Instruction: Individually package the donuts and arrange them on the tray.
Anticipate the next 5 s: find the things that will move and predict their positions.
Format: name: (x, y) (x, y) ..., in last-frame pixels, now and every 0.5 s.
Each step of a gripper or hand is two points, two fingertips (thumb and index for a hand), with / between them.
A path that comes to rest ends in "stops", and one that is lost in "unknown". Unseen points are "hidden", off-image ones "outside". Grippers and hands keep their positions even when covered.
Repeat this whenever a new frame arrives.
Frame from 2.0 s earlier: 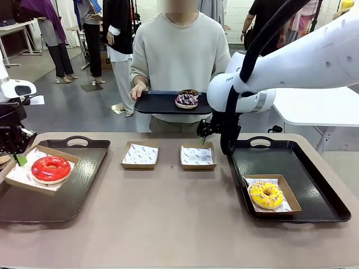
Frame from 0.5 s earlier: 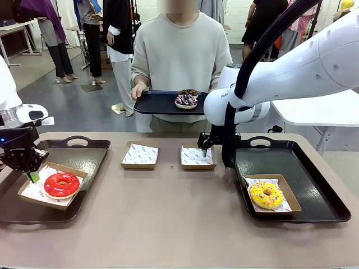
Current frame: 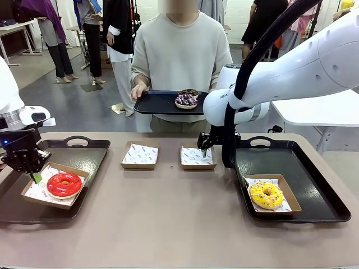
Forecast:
paper-lined cardboard box: (56, 186) (55, 193) stops
paper-lined cardboard box: (197, 156) (197, 156) (199, 157) (196, 149) (189, 128) (188, 123) stops
chocolate sprinkled donut: (188, 95) (188, 94) (188, 94) (188, 94) (188, 94) (187, 95) (186, 97) (185, 98) (186, 111) (186, 122) (187, 123)
purple donut with white drizzle: (186, 101) (186, 101) (186, 101) (186, 101) (185, 102) (184, 103) (183, 104) (182, 106) (182, 107) stops
small black serving tray: (174, 103) (174, 103) (175, 103) (175, 103) (174, 103) (173, 104) (172, 105) (172, 106) (171, 107) (171, 108) (168, 108)
hand on the left: (139, 96)/(135, 100) (139, 96)/(135, 100) (139, 96)/(135, 100) (139, 96)/(135, 100) (139, 96)/(134, 99) (155, 88)/(149, 97) (172, 87)/(171, 95) (183, 96)/(192, 96) (188, 107)/(194, 111) (186, 110)/(189, 118) (161, 88)/(155, 94)
hand on the right: (211, 98)/(215, 102) (211, 98)/(215, 102) (211, 98)/(215, 102) (211, 98)/(215, 102) (210, 99)/(214, 102) (210, 100)/(214, 104) (209, 101)/(213, 105) (208, 102)/(211, 106) (207, 103)/(211, 107) (207, 103)/(211, 107) (204, 104)/(209, 108)
robot's left gripper: (42, 181)/(34, 181) (47, 180)/(29, 181) (51, 179)/(24, 179) (55, 170)/(29, 175) (4, 121)/outside outside outside stops
robot's right gripper: (219, 159)/(210, 159) (216, 159)/(213, 159) (214, 159)/(214, 159) (213, 154)/(212, 154) (207, 128)/(207, 128) (204, 125)/(204, 125) stops

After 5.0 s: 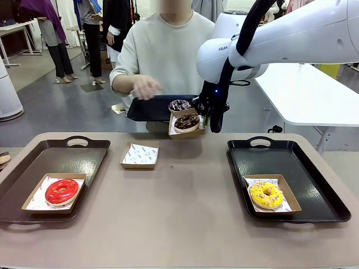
paper-lined cardboard box: (187, 123) (188, 123) (202, 120) (234, 119) (255, 128) (262, 132) stops
chocolate sprinkled donut: (187, 123) (187, 123) (201, 119) (231, 119) (251, 128) (258, 132) stops
purple donut with white drizzle: (179, 107) (175, 108) (173, 107) (176, 105) (182, 104) (186, 103) (187, 102) stops
small black serving tray: (168, 108) (164, 109) (162, 109) (164, 107) (170, 105) (175, 104) stops
hand on the left: (161, 88)/(155, 94) (131, 107)/(123, 111) (127, 105)/(122, 108) (130, 103)/(124, 105) (136, 102)/(131, 104) (141, 101)/(135, 102) (141, 100)/(136, 102) stops
hand on the right: (204, 104)/(209, 108) (200, 105)/(205, 109) (198, 105)/(203, 109) (200, 105)/(205, 108) (206, 104)/(211, 107) (209, 102)/(216, 106) stops
robot's left gripper: outside outside outside (24, 105)/(13, 130) (72, 115)/(54, 133) (102, 136)/(80, 146) (112, 143)/(89, 149) (110, 142)/(87, 149) (114, 141)/(91, 146) (127, 139)/(105, 140) (134, 145)/(113, 143)
robot's right gripper: (205, 124)/(204, 124) (205, 124)/(204, 124) (213, 120)/(213, 120) (258, 121)/(257, 121) (277, 128)/(277, 128) (280, 133)/(279, 133) stops

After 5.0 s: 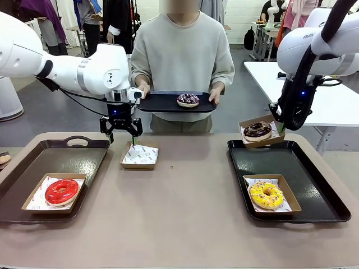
paper-lined cardboard box: (262, 132) (262, 132) (257, 142) (255, 146) (254, 149) (253, 154) (254, 157) stops
paper-lined cardboard box: (140, 155) (140, 155) (140, 155) (140, 155) (140, 155) (140, 155) (140, 155) (141, 155) (142, 151) (145, 132) (151, 118)
chocolate sprinkled donut: (257, 131) (257, 131) (253, 141) (251, 146) (250, 149) (249, 153) stops
hand on the left: (143, 98)/(138, 100) (143, 98)/(138, 100) (142, 98)/(137, 100) (142, 98)/(137, 100) (141, 99)/(136, 101) (141, 99)/(136, 101) (142, 99)/(137, 101) (143, 98)/(137, 100) (145, 97)/(138, 99) (147, 95)/(141, 97) (160, 85)/(154, 90)
robot's left gripper: (134, 145)/(113, 143) (135, 145)/(114, 143) (134, 146)/(113, 144) (135, 151)/(114, 149) (135, 153)/(114, 152) (132, 156)/(121, 156) (131, 156)/(123, 155) (127, 154)/(127, 154) (129, 151)/(129, 151) (130, 129)/(129, 129) (135, 116)/(134, 116)
robot's right gripper: (280, 131)/(280, 131) (280, 131)/(280, 131) (276, 140)/(275, 140) (271, 145)/(271, 145) (271, 148)/(271, 148) (275, 151)/(266, 150) (281, 149)/(261, 148) (283, 148)/(259, 146) (278, 145)/(255, 138) (309, 139)/(298, 117) (334, 157)/(332, 133)

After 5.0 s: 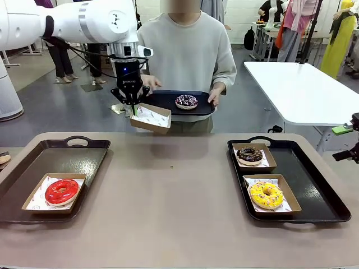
paper-lined cardboard box: (151, 118) (154, 118) (154, 118) (154, 118) (154, 118) (154, 118) (135, 119) (106, 122) (84, 135) (71, 143) (72, 145)
purple donut with white drizzle: (186, 102) (185, 102) (173, 107) (160, 112) (154, 115) (154, 116) (137, 117) (110, 121) (90, 133) (78, 142) (78, 144)
small black serving tray: (175, 103) (174, 103) (175, 103) (176, 104) (176, 104) (173, 104) (169, 105) (168, 106) (179, 103) (197, 99) (228, 92)
hand on the left: (160, 85)/(154, 90) (184, 99)/(194, 97) (171, 104)/(183, 108) (158, 109)/(172, 118) (161, 98)/(165, 104) (149, 96)/(145, 98) (135, 102)/(130, 104) (133, 102)/(128, 105) (142, 101)/(139, 105) (164, 98)/(163, 104) (203, 95)/(205, 99)
hand on the right: (209, 102)/(215, 105) (208, 101)/(214, 105) (209, 101)/(215, 105) (210, 101)/(216, 105) (210, 101)/(216, 105) (207, 102)/(213, 105) (203, 104)/(209, 107) (202, 104)/(208, 107) (211, 99)/(216, 102) (223, 93)/(228, 95) (239, 83)/(244, 85)
robot's left gripper: (135, 116)/(134, 116) (138, 114)/(138, 114) (138, 114)/(138, 114) (138, 114)/(138, 114) (138, 114)/(138, 114) (138, 114)/(138, 114) (128, 113)/(128, 113) (83, 119)/(83, 119) (56, 141)/(56, 141) stops

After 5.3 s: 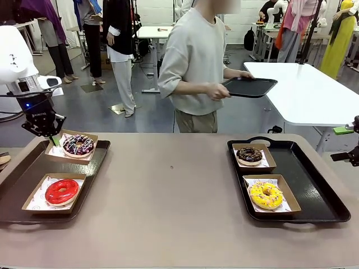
paper-lined cardboard box: (72, 147) (76, 148) (79, 150) (80, 153) (80, 155) stops
purple donut with white drizzle: (79, 146) (82, 147) (84, 150) (85, 152) (85, 154) stops
small black serving tray: (247, 87) (272, 87) (290, 90) (302, 95) (308, 101) stops
hand on the left: (227, 92)/(230, 96) (267, 96)/(263, 100) (295, 101)/(290, 103) (310, 107)/(306, 110) (316, 110)/(312, 116) stops
hand on the right: (249, 77)/(254, 78) (261, 77)/(266, 78) (272, 78)/(278, 77) (282, 84)/(287, 85) (288, 89)/(292, 90) stops
robot's left gripper: (56, 144)/(56, 145) (62, 146)/(61, 146) (65, 147)/(64, 147) (66, 148)/(66, 148) (75, 151)/(57, 151) (73, 149)/(55, 148) (72, 147)/(51, 147) (73, 147)/(50, 146) (73, 147)/(50, 146) (73, 147)/(50, 146) (58, 127)/(38, 136)

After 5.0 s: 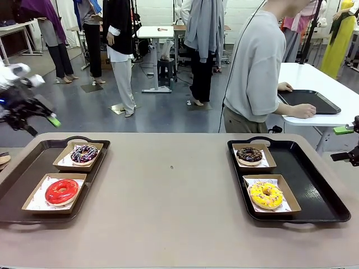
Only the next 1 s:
robot's left gripper: (58, 127)/(38, 136) outside outside

